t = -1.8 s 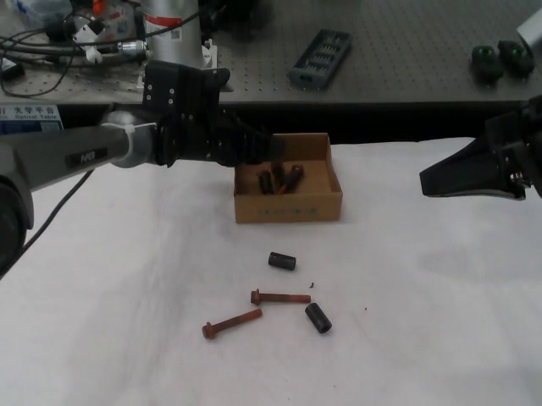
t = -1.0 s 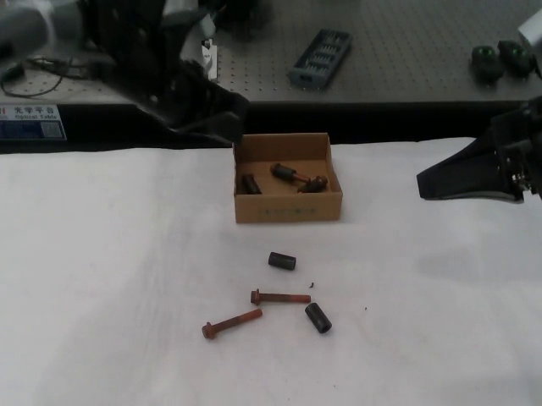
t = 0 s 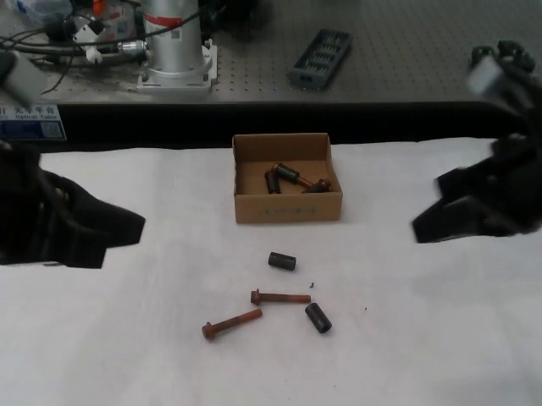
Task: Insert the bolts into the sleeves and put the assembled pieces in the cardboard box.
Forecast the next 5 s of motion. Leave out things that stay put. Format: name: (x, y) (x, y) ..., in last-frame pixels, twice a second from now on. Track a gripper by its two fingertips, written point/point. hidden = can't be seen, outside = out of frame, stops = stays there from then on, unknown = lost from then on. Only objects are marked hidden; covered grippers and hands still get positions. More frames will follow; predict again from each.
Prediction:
black sleeve: (318, 318) (318, 318) (318, 318) hidden (318, 318) hidden hidden hidden hidden (462, 337) (463, 339)
left gripper: (103, 257)/(142, 228) (77, 255)/(123, 212) (70, 250)/(102, 202) (72, 247)/(97, 202) (73, 250)/(98, 203) (77, 260)/(101, 212) (82, 269)/(104, 221) (123, 283)/(130, 240) (172, 298)/(163, 262) (232, 328)/(203, 296) (216, 348)/(221, 298)
right gripper: (415, 233)/(439, 188) (354, 274)/(379, 250) (326, 306)/(351, 293) (317, 337)/(349, 311) (309, 325)/(341, 304) (315, 329)/(338, 313) (321, 333)/(334, 323) (364, 335)/(374, 325) (417, 336)/(425, 324) (460, 350)/(467, 338) (460, 353)/(468, 340)

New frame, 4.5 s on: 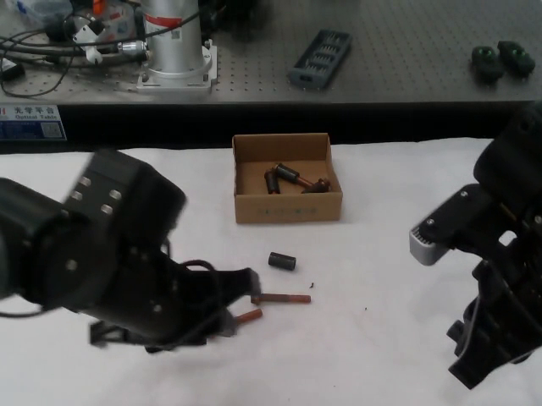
rusty bolt: (232, 324) (232, 324) (232, 324) (232, 324) (232, 324) (232, 324) (232, 324) (232, 324) (235, 327) (242, 333) (244, 340)
left gripper: (232, 328)/(203, 296) (216, 348)/(221, 298) (211, 359)/(233, 300) (225, 357)/(236, 300) (218, 349)/(238, 301) (201, 341)/(236, 304) (204, 342)/(221, 306) (227, 329)/(218, 298) (240, 346)/(231, 320) (241, 342)/(238, 328) (237, 341)/(243, 333)

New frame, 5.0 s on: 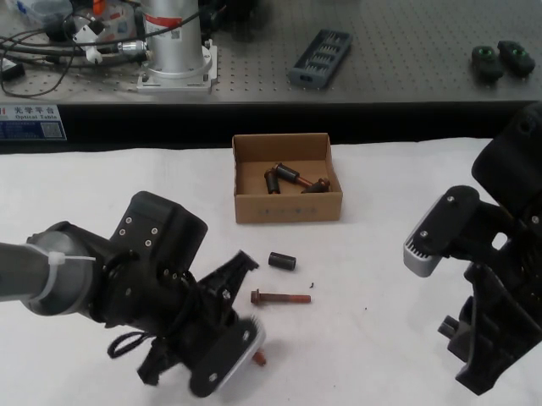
black sleeve: (456, 331) (450, 328) (444, 326) (449, 335) (458, 346) (459, 348) (461, 351) (463, 353) (464, 354) (464, 354) (354, 292)
rusty bolt: (244, 340) (240, 343) (237, 345) (236, 346) (236, 346) (237, 346) (238, 346) (238, 346) (245, 350) (254, 357) (214, 220)
left gripper: (237, 341)/(243, 333) (226, 340)/(252, 332) (214, 339)/(262, 331) (195, 322)/(247, 313) (175, 302)/(227, 292) (178, 314)/(224, 294) (200, 323)/(235, 309) (222, 331)/(246, 324) (237, 339)/(254, 335) (247, 347)/(260, 343) (215, 206)/(218, 200)
right gripper: (452, 348)/(462, 329) (447, 346)/(458, 326) (441, 345)/(453, 323) (447, 352)/(458, 332) (455, 362)/(465, 343) (457, 365)/(467, 346) (459, 367)/(469, 349) (461, 370)/(471, 352) (462, 371)/(472, 353) (462, 371)/(472, 353) (346, 309)/(351, 294)

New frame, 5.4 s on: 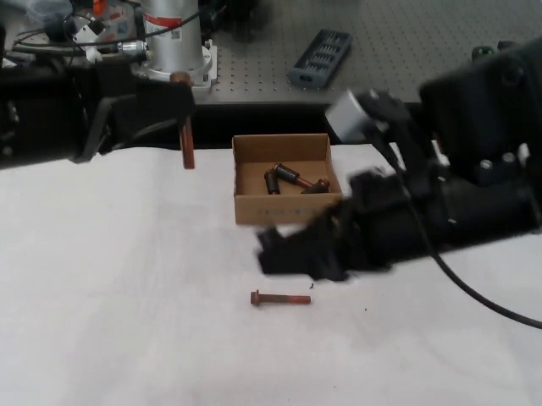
black sleeve: (273, 246) (227, 200) (213, 182) (208, 180) (208, 177) (209, 174) (207, 173) (206, 174) (206, 180) (208, 194) (211, 183)
rusty bolt: (185, 120) (189, 113) (189, 113) (191, 113) (201, 117) (206, 119) (203, 126) (199, 137) (198, 142) (201, 165) (212, 187)
left gripper: (191, 103)/(188, 95) (197, 93)/(193, 85) (197, 92)/(193, 84) (198, 93)/(195, 84) (209, 97)/(205, 88) (214, 99)/(211, 90) (210, 106)/(207, 98) (205, 119)/(202, 111) (203, 124)/(201, 116) (204, 149)/(202, 140) (211, 162)/(214, 145)
right gripper: (261, 263)/(263, 251) (213, 217)/(216, 206) (198, 200)/(202, 189) (193, 198)/(197, 187) (194, 196)/(197, 185) (194, 192)/(198, 181) (193, 192)/(196, 181) (192, 194)/(195, 183) (192, 201)/(195, 190) (194, 216)/(197, 205) (197, 202)/(200, 191)

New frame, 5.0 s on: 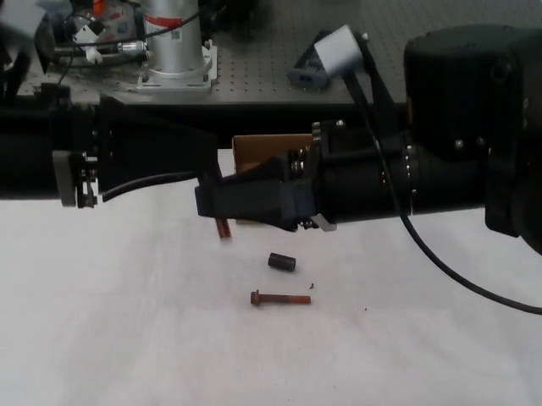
rusty bolt with black sleeve: hidden hidden (274, 185) (274, 185) (273, 186) (267, 187) (253, 189) (265, 188) (269, 187) (269, 187) hidden
black sleeve: (212, 182) (213, 176) (283, 109) (270, 124) (283, 166) (279, 184) (279, 184) (279, 184) (285, 184) (285, 184) hidden
rusty bolt: (213, 189) (218, 198) (285, 124) (270, 135) (284, 173) (280, 186) (280, 186) (279, 186) (285, 186) (285, 186) hidden
left gripper: (212, 162)/(215, 145) (190, 151)/(206, 138) (17, 135)/(48, 124) outside outside outside outside outside (0, 228)/(1, 206) (0, 230)/(1, 208) (0, 253)/(9, 225)
right gripper: (197, 201)/(201, 190) (200, 197)/(203, 186) (271, 121)/(274, 113) (260, 133)/(263, 125) (274, 173)/(283, 159) (285, 167)/(296, 153) (324, 158)/(342, 140) (368, 227)/(385, 204) (415, 266)/(440, 224) (390, 290)/(396, 262) (312, 299)/(316, 272)

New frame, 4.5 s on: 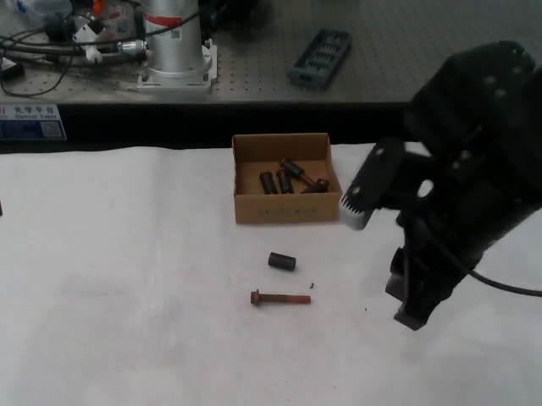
rusty bolt: (280, 298) (280, 298) (280, 298) (280, 298) (280, 298) (280, 298) (280, 298) (281, 299) (287, 297) (330, 291) (416, 288)
left gripper: (0, 230)/(1, 208) (0, 253)/(9, 225) (0, 272)/(16, 240) (0, 276)/(17, 244) (0, 276)/(15, 244) (0, 276)/(12, 244) (0, 279)/(11, 247) (0, 289)/(14, 258) (0, 288)/(14, 256) (45, 281)/(54, 247) (158, 269)/(155, 229)
right gripper: (390, 290)/(396, 262) (312, 299)/(316, 272) (250, 305)/(252, 281) (252, 302)/(252, 285) (253, 301)/(254, 283) (254, 301)/(255, 281) (255, 302)/(256, 284) (261, 306)/(262, 293) (273, 299)/(276, 287) (313, 295)/(316, 283) (393, 295)/(397, 281)

